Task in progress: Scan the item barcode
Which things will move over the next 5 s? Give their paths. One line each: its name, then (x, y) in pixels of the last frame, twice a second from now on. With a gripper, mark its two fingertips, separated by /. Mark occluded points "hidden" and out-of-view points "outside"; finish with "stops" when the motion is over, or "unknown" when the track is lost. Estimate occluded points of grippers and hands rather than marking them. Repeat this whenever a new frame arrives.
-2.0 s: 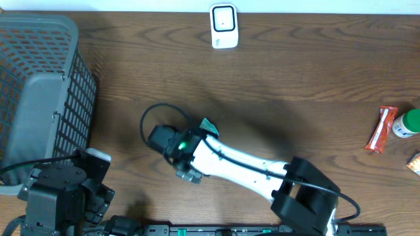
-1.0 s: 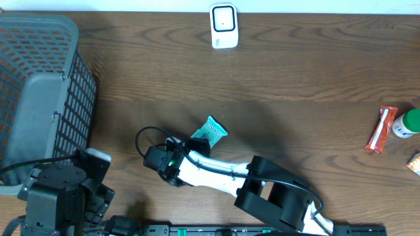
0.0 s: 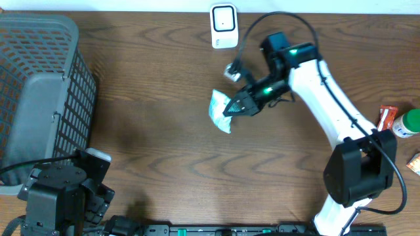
teal wipes packet: (221, 111) (226, 97) (233, 105) (240, 113) (241, 109) (229, 106) (231, 82) (226, 43) hidden (228, 28) hidden
robot's right gripper: (225, 112)/(226, 111) (234, 100)/(234, 100) (239, 102)/(239, 101) (249, 115)/(249, 115) (248, 110)/(248, 110) (238, 109)/(238, 109) (232, 91)/(234, 90) (229, 45)/(231, 44) (223, 22)/(224, 21) (224, 35)/(225, 33) (253, 67)/(254, 66)

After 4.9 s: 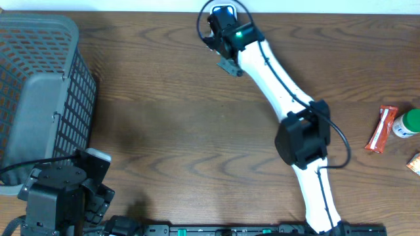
robot's right gripper: (241, 62)/(241, 61) (333, 63)/(334, 62) (376, 99)/(379, 99) (365, 93)/(401, 100) (376, 51)/outside (403, 89)/outside (419, 151)/outside (393, 148)/outside (349, 125)/(391, 127) (326, 123)/(360, 130) (312, 131)/(347, 134)

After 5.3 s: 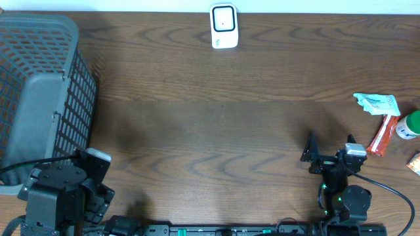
robot's left gripper: (50, 166)/(96, 184) (50, 166)/(96, 184) (59, 162)/(104, 180) (88, 137)/(133, 154) (111, 132)/(150, 140) (115, 137)/(151, 142) (111, 135)/(147, 137) stops

